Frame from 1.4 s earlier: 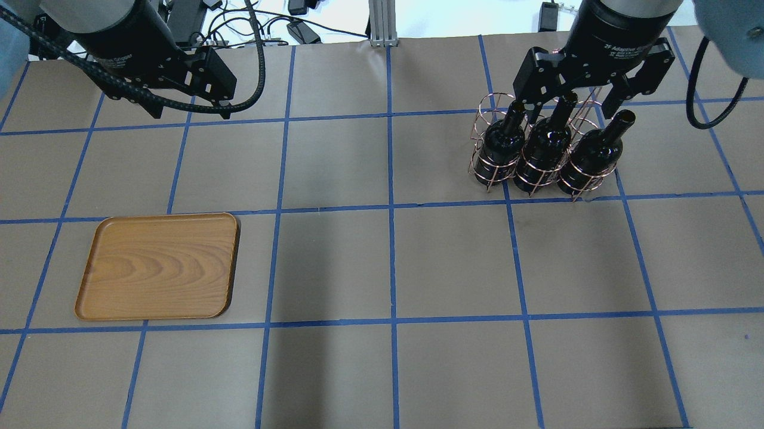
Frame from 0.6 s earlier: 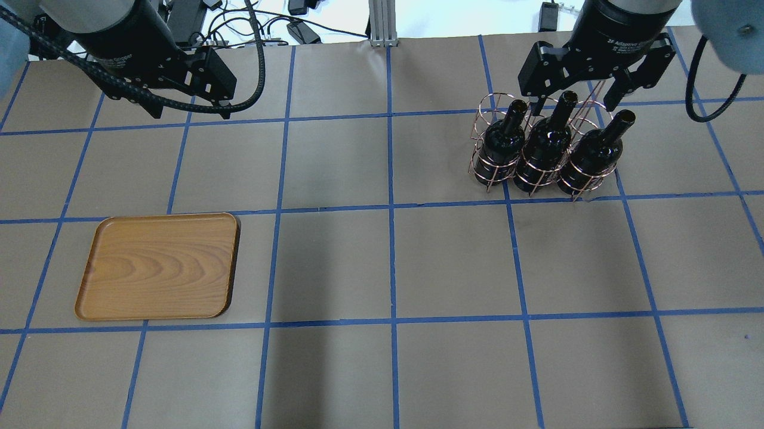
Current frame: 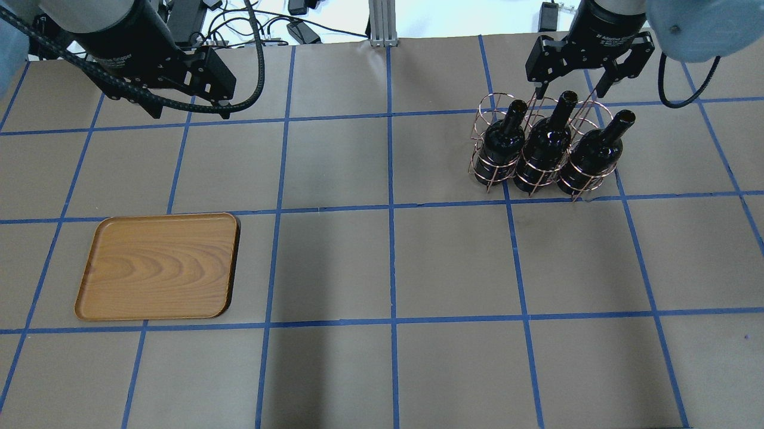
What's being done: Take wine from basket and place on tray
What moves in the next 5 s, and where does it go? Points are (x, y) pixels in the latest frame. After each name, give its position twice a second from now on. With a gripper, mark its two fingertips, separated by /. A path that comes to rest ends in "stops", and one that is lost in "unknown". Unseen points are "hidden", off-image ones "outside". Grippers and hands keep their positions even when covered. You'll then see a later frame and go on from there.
dark wine bottle: (546, 147) (546, 147) (546, 147) (546, 146) (553, 129) (558, 125) (496, 162) (392, 204) (355, 224) (342, 232) (342, 234)
robot's right gripper: (546, 93)/(601, 92) (543, 104)/(591, 103) (544, 110)/(585, 109) (555, 114)/(573, 114) (562, 88)/(581, 87) (594, 58)/(619, 57) (497, 116)/(524, 117) (363, 170)/(385, 172) (328, 189)/(348, 191) (329, 200)/(349, 202) (330, 159)/(386, 162)

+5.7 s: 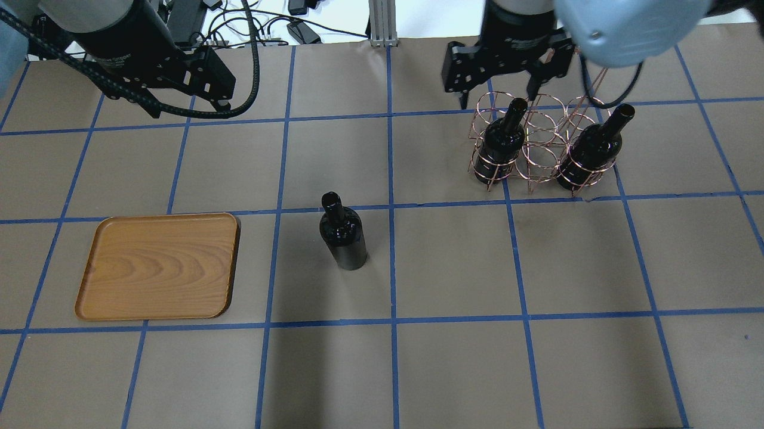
robot's left gripper: (161, 113)/(225, 113) (162, 113)/(225, 113) (162, 113)/(226, 113) (194, 126)/(256, 119) (284, 168)/(344, 163) (295, 195)/(352, 194) (304, 192)/(354, 192) (322, 200)/(338, 200) (327, 199)/(331, 199) (309, 200)/(346, 200) (307, 206)/(347, 206)
robot's right gripper: (506, 92)/(572, 84) (530, 103)/(596, 96) (525, 105)/(592, 96) (518, 109)/(584, 99) (519, 112)/(585, 102) (519, 112)/(585, 102) (519, 113)/(585, 103) (519, 118)/(584, 108) stops

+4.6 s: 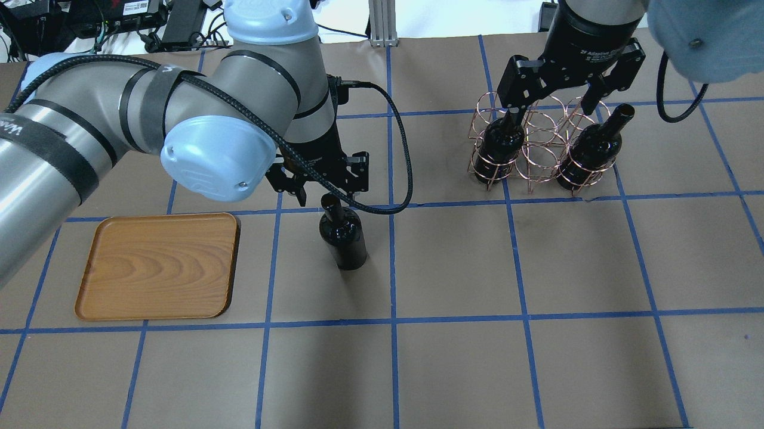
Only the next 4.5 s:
dark wine bottle: (343, 235) (335, 229) (326, 222) (268, 225) (158, 237) (132, 239) (129, 242) (132, 250) stops
robot's left gripper: (307, 201)/(348, 201) (310, 207)/(345, 207) (316, 204)/(335, 204) (248, 186)/(268, 188) (108, 204)/(129, 208) (72, 210)/(91, 213) (73, 218)/(91, 222) (70, 220)/(93, 225) (40, 197)/(88, 207) (66, 139)/(132, 139)

